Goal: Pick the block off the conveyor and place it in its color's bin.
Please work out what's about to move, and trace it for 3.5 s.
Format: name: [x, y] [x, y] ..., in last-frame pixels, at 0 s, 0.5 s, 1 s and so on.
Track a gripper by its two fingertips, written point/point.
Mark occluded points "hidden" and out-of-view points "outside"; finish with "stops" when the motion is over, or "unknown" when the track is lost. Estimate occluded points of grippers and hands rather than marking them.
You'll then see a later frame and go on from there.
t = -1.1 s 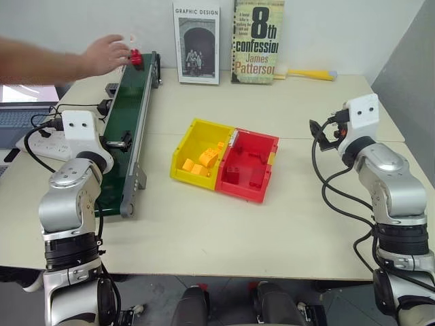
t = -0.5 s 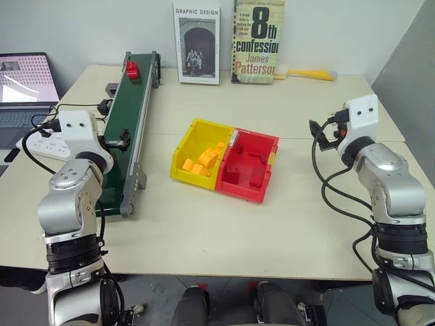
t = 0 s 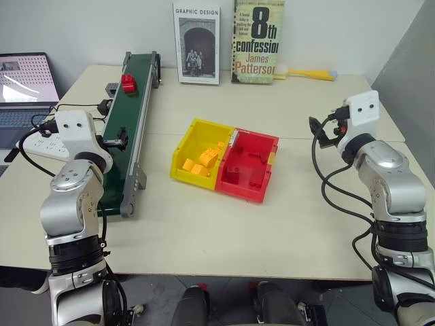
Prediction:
red block: [128, 83] [123, 98] [119, 114] [113, 133] [111, 149] [147, 127] [237, 140] [242, 162]
left gripper: [122, 128]/[92, 127] [125, 129]/[95, 128] [126, 130]/[95, 129] [126, 132]/[96, 131] [118, 141]/[103, 141] [159, 121]/[144, 119] [255, 141]/[245, 128] [260, 152]/[246, 130]
right gripper: [309, 117]/[343, 106] [274, 118]/[296, 96] [254, 145]/[265, 115] [253, 148]/[264, 117] [254, 147]/[264, 117] [266, 152]/[280, 123] [285, 174]/[305, 146] [287, 171]/[309, 145]

